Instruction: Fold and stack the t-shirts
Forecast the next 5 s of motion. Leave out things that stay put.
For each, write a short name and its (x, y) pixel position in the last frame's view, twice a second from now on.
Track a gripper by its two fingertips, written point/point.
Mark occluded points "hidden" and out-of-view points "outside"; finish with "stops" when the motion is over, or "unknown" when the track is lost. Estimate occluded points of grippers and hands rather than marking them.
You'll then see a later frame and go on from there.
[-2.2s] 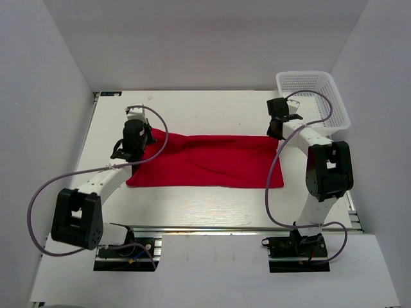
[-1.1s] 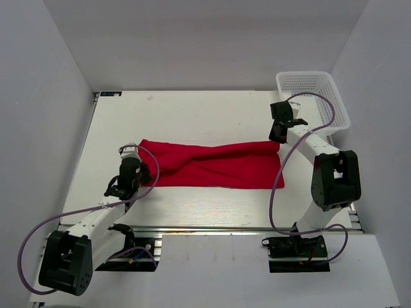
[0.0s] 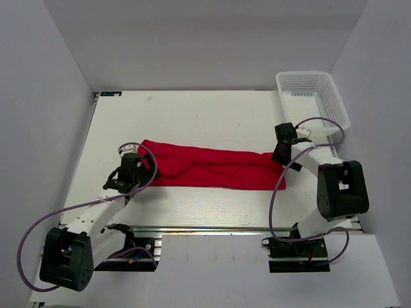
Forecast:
red t-shirt: (207, 167) (207, 167) (207, 166) (207, 165) (207, 164) (207, 160) (206, 156) (203, 152) (197, 151) (196, 154) (196, 155)
robot's left gripper: (141, 179)/(159, 171) (151, 155)/(169, 149) (160, 152)/(177, 146) (159, 150)/(176, 145) (157, 150)/(174, 145) (157, 150)/(174, 145) (154, 149)/(171, 144) (156, 129)/(172, 123) (185, 102)/(197, 98) (201, 102)/(212, 100) (194, 66)/(208, 65)
robot's right gripper: (280, 161)/(295, 168) (275, 150)/(288, 155) (271, 157)/(280, 159) (275, 158)/(280, 159) (282, 152)/(282, 152) (282, 144)/(282, 144) (261, 134)/(278, 138) (250, 152)/(266, 156) (208, 206)/(218, 199) (196, 225)/(201, 211) (203, 207)/(213, 193)

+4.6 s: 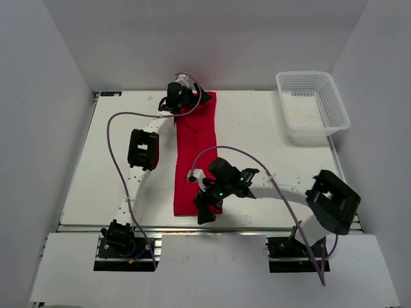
red t-shirt: (196, 155) (196, 155) (196, 155) (196, 155) (196, 155) (197, 156) (197, 158) (196, 151) (196, 141) (195, 136) (195, 134)
robot's left gripper: (199, 100)/(211, 97) (190, 59)/(205, 59) (173, 171)/(190, 170) (170, 202)/(187, 200) (177, 207)/(189, 206) (176, 213)/(186, 212) (181, 219)/(181, 219) (184, 204)/(184, 204) (184, 164)/(184, 164) (178, 140)/(178, 140) (178, 136)/(178, 136)
robot's right gripper: (197, 222)/(202, 208) (208, 201)/(221, 189) (212, 204)/(228, 199) (216, 206)/(226, 205) (218, 210)/(220, 210) (219, 211)/(219, 211) (218, 215)/(218, 215) (215, 201)/(215, 201) (215, 166)/(215, 166) (213, 142)/(213, 142) (213, 135)/(213, 135)

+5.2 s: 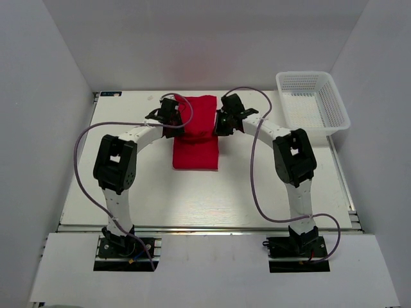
red t-shirt: (195, 133) (195, 133) (195, 133) (196, 132) (198, 128) (198, 128) (198, 128) (198, 128) (197, 132) (201, 149) (206, 167)
robot's left gripper: (175, 134)/(182, 132) (161, 125)/(178, 119) (156, 175)/(173, 170) (154, 184)/(171, 179) (152, 185)/(169, 180) (157, 166)/(175, 161) (168, 159)/(180, 156) (175, 157)/(179, 156) (181, 161)/(181, 161) (182, 182)/(182, 182) (182, 178)/(182, 178)
robot's right gripper: (212, 134)/(214, 134) (210, 123)/(224, 126) (186, 144)/(196, 141) (176, 133)/(187, 131) (181, 127)/(192, 126) (201, 128)/(214, 124) (215, 159)/(228, 159) (213, 162)/(220, 162) (217, 166)/(217, 166) (225, 185)/(225, 185) (228, 191)/(228, 191)

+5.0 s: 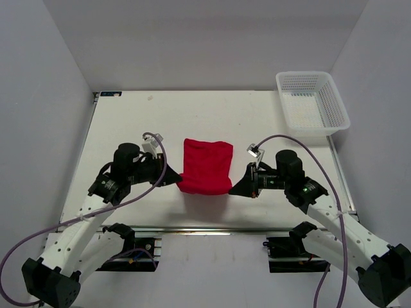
robot's left gripper: (182, 178)/(182, 178) (185, 175)/(185, 175) (185, 159)/(185, 159) (185, 152)/(185, 152) (183, 151)/(183, 151) (181, 148)/(181, 148) (179, 145)/(182, 144) (167, 141)/(184, 135) (193, 147)/(205, 143) (192, 153)/(204, 149) (190, 144)/(204, 143)
robot's right gripper: (228, 191)/(228, 191) (227, 187)/(227, 187) (229, 170)/(229, 170) (232, 157)/(232, 157) (230, 152)/(230, 152) (228, 147)/(228, 147) (222, 141)/(223, 141) (213, 131)/(225, 130) (211, 165)/(216, 163) (213, 176)/(219, 178) (218, 171)/(225, 172)

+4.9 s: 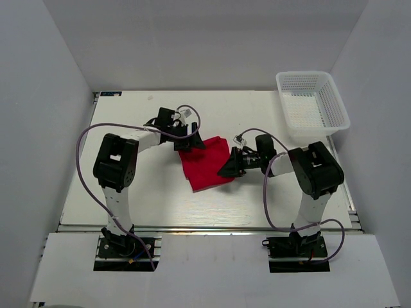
red t-shirt: (206, 163) (207, 162) (207, 162) (208, 161) (209, 160) (210, 159) (207, 155) (170, 139) (135, 124) (120, 115) (113, 112)
robot's left gripper: (191, 150)/(204, 147) (191, 134)/(204, 137) (203, 169)/(213, 173) (197, 176)/(208, 181) (181, 162)/(198, 165) (176, 166)/(190, 165) (193, 156)/(193, 156) (156, 137)/(156, 137) (120, 119)/(120, 119) (104, 109)/(104, 109) (90, 104)/(103, 107)
robot's right gripper: (217, 173)/(222, 175) (219, 154)/(227, 152) (207, 139)/(213, 141) (207, 136)/(216, 140) (221, 127)/(233, 125) (242, 154)/(256, 151) (246, 169)/(262, 169) (247, 170)/(264, 170) (244, 163)/(261, 164) (239, 162)/(255, 163) (238, 159)/(255, 160)

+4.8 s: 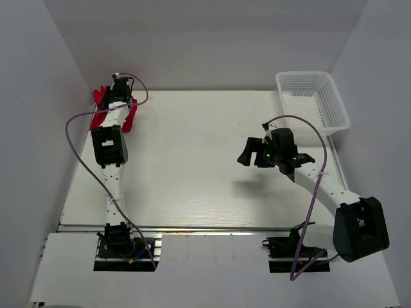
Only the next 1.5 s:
robot's left gripper: (98, 107)/(99, 107) (92, 104)/(108, 107) (110, 88)/(132, 86) (164, 159)/(183, 161)
robot's right gripper: (238, 159)/(254, 160) (238, 158)/(254, 159) (238, 160)/(253, 160) (244, 178)/(259, 177)

